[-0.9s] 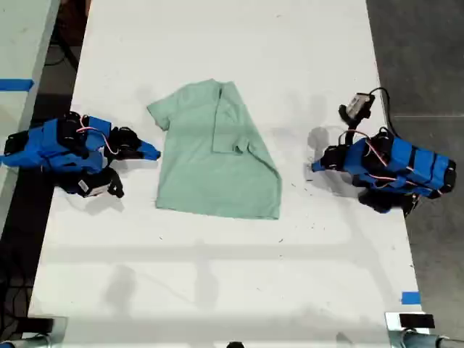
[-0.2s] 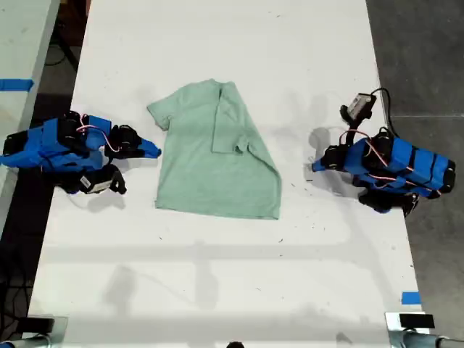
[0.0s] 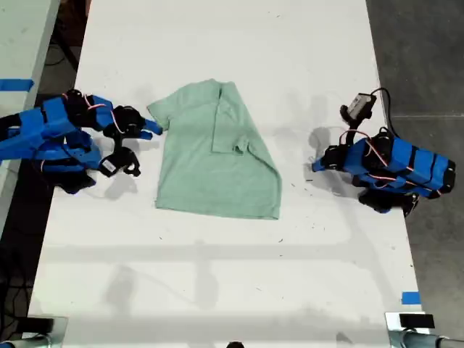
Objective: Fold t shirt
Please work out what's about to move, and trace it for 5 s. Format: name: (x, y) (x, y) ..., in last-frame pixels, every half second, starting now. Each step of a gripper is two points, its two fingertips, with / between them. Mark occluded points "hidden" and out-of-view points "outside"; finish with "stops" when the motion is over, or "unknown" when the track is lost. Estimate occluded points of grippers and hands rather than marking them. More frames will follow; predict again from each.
robot's left gripper: (156, 139)/(159, 138) (150, 112)/(164, 108) (177, 106)/(177, 106) (214, 130)/(225, 130) (172, 131)/(173, 131) (162, 148)/(162, 148) stops

